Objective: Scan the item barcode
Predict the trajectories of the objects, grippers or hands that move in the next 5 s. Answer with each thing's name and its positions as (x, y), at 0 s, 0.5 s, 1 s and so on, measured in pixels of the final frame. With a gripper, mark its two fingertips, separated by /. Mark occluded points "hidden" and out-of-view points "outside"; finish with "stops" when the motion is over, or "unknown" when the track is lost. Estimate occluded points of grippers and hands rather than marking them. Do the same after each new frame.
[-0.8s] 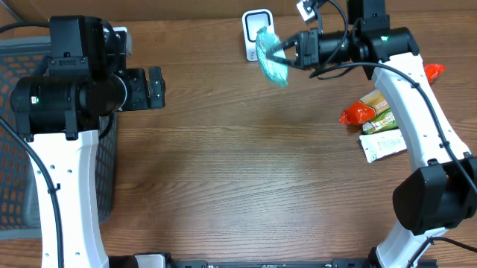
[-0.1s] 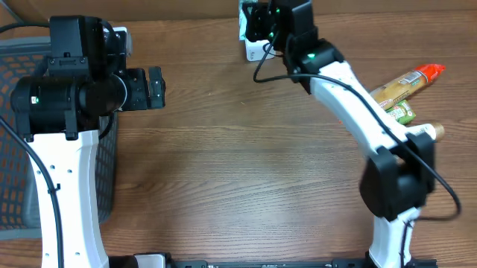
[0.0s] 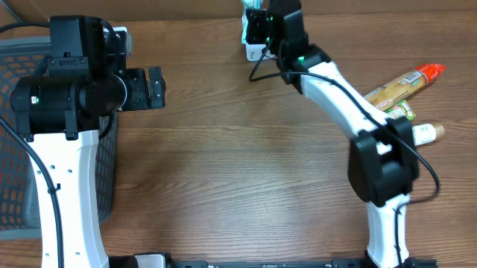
teal packet: (252, 16) (257, 13) (258, 13) (253, 36) (313, 36) (388, 119) (385, 131) (384, 138) stops
robot's right gripper: (253, 11)/(255, 11) (259, 14)/(261, 14) (259, 13)/(261, 14) (254, 35)/(255, 35) (329, 39)/(331, 39) (404, 113)/(405, 115) (399, 110)/(422, 144) (402, 85)/(447, 113) (428, 129)/outside (401, 109)/(456, 105) (348, 148)/(390, 137)

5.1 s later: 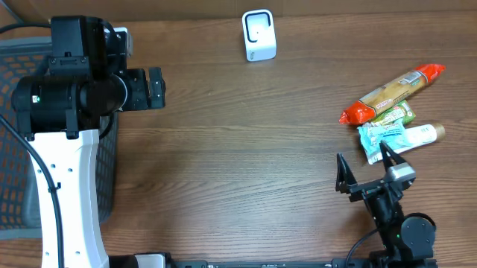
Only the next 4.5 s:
robot's left gripper: (117, 90)/(163, 86) (117, 90)/(163, 86) (117, 90)/(163, 86) (111, 129)/(159, 125) (127, 132)/(173, 137) (142, 151)/(183, 157) (147, 156)/(186, 161) stops

